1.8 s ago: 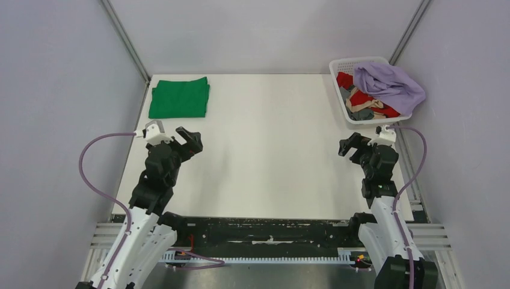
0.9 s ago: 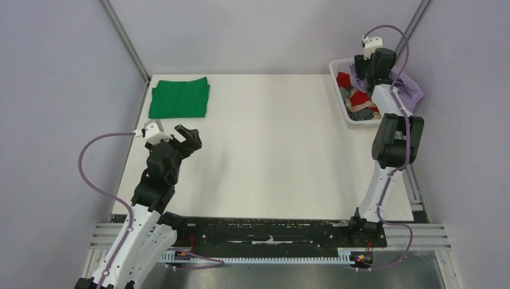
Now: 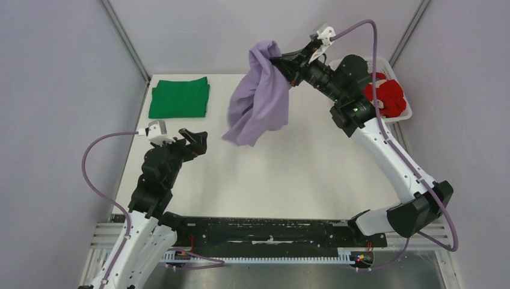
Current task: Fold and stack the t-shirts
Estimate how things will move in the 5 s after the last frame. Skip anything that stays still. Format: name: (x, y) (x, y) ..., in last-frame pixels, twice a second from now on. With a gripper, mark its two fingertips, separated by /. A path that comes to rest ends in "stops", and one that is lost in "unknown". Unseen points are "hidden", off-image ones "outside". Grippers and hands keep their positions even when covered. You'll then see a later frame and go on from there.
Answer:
purple t-shirt: (259, 97) (265, 161) (265, 162) (265, 162) (265, 161) (261, 153) (256, 144) (253, 138) (264, 155) (265, 160) (266, 159)
robot's left gripper: (186, 138)/(205, 132) (191, 145)/(209, 135) (221, 183)/(239, 179) (245, 214)/(264, 219) (260, 204)/(260, 204) (246, 170)/(246, 170) (188, 120)/(188, 120) (115, 103)/(115, 103) (189, 121)/(189, 121) (199, 139)/(199, 139) (201, 140)/(201, 140)
robot's right gripper: (274, 56)/(275, 55) (299, 134)/(320, 133) (311, 153)/(333, 153) (302, 171)/(321, 168) (302, 172)/(313, 171) (303, 164)/(303, 164) (336, 111)/(336, 110) (385, 81)/(386, 81) (332, 99)/(332, 99) (301, 112)/(324, 107) (317, 163)/(337, 163)

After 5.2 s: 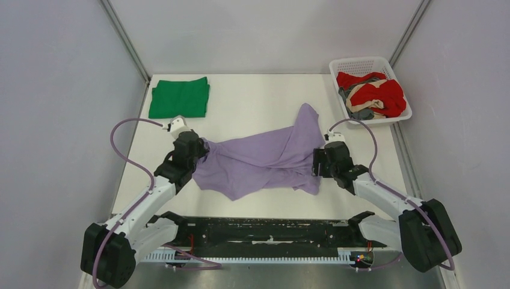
purple t-shirt: (266, 159) (266, 159) (259, 157) (245, 161) (231, 164) (240, 165) (255, 162) (263, 160) stops
robot's left gripper: (201, 142)/(201, 142) (201, 142)/(201, 142) (194, 125)/(194, 125) (120, 90)/(120, 90) (32, 108)/(32, 108) (138, 55)/(138, 55) (203, 95)/(203, 95) (209, 83)/(214, 82) (211, 86)/(228, 78) (225, 101)/(241, 93) (232, 95)/(246, 86)
robot's right gripper: (313, 168)/(329, 168) (315, 166)/(318, 166) (326, 131)/(326, 131) (381, 85)/(381, 85) (408, 96)/(408, 96) (369, 89)/(370, 89) (343, 111)/(343, 111) (329, 96)/(331, 96) (313, 90)/(333, 93) (298, 111)/(318, 112) (296, 111)/(315, 114)

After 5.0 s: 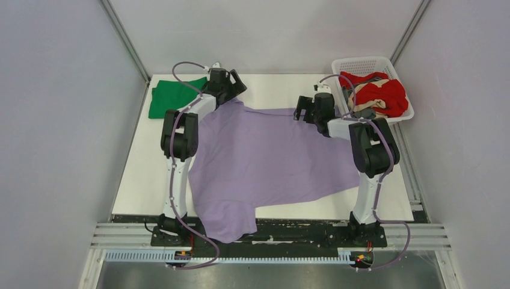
robot's left gripper: (231, 96)/(246, 88) (232, 69)/(246, 60) (222, 97)/(238, 88) (223, 100)/(239, 91) (232, 86)/(246, 76) (228, 92)/(243, 82) (225, 96)/(240, 86) (231, 82)/(244, 71) (224, 99)/(243, 91) (216, 137)/(234, 129) (212, 120)/(228, 110)
robot's right gripper: (296, 112)/(315, 115) (296, 83)/(315, 85) (299, 95)/(319, 95) (298, 107)/(317, 106) (300, 107)/(320, 106) (299, 108)/(319, 107) (299, 112)/(319, 111) (300, 112)/(320, 111) (305, 123)/(327, 122) (304, 154)/(325, 152) (297, 155)/(318, 154)

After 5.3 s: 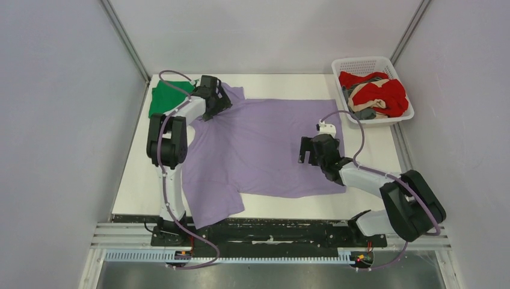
robot's left gripper: (213, 116)/(230, 107) (218, 138)/(239, 131) (200, 181)/(219, 172) (200, 178)/(219, 168) (199, 174)/(218, 164) (199, 173)/(218, 163) (203, 173)/(222, 163) (203, 172)/(222, 163) (203, 172)/(222, 163) (200, 177)/(220, 167) (201, 211)/(223, 202)
robot's right gripper: (301, 153)/(323, 154) (312, 154)/(335, 158) (327, 181)/(347, 187) (331, 185)/(332, 185) (317, 160)/(320, 160) (292, 133)/(314, 135) (298, 157)/(312, 156) (306, 161)/(306, 161) (333, 195)/(337, 196) (325, 174)/(349, 178) (308, 171)/(330, 172)

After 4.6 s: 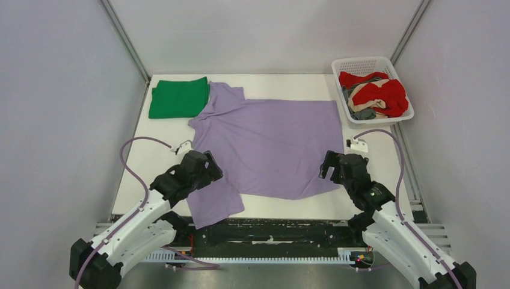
robot's left gripper: (201, 181)/(221, 171) (202, 212)/(223, 203) (200, 217)/(221, 206) (201, 220)/(222, 210) (209, 218)/(226, 210) (210, 217)/(224, 210) (212, 212)/(218, 210) (215, 209)/(215, 209) (210, 209)/(210, 209) (211, 214)/(211, 214) (215, 204)/(215, 204)
robot's right gripper: (321, 166)/(344, 170) (307, 177)/(328, 178) (316, 188)/(338, 191) (316, 175)/(338, 177) (314, 175)/(336, 175) (315, 173)/(337, 174) (316, 174)/(338, 175) (320, 179)/(343, 182) (331, 195)/(348, 200) (335, 199)/(339, 200) (332, 192)/(333, 192)

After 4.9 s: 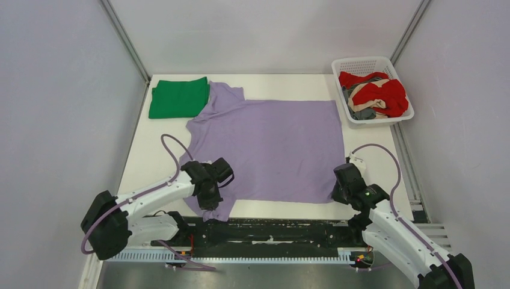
purple t-shirt: (259, 151) (261, 142) (261, 137) (261, 133) stops
robot's left gripper: (213, 208)/(213, 208) (219, 176)/(219, 176) (219, 154)/(219, 154) (217, 136)/(217, 136) (207, 115)/(227, 106) (222, 151)/(240, 142) (227, 121)/(244, 112) (223, 107)/(241, 100) (226, 136)/(245, 130) (206, 92)/(224, 83) (212, 136)/(230, 128)
robot's right gripper: (334, 195)/(334, 195) (331, 169)/(332, 170) (335, 156)/(336, 156) (337, 146)/(337, 146) (329, 130)/(350, 138) (310, 148)/(329, 150) (311, 146)/(331, 147) (313, 144)/(334, 146) (312, 147)/(333, 148) (315, 147)/(335, 148) (298, 155)/(319, 152)

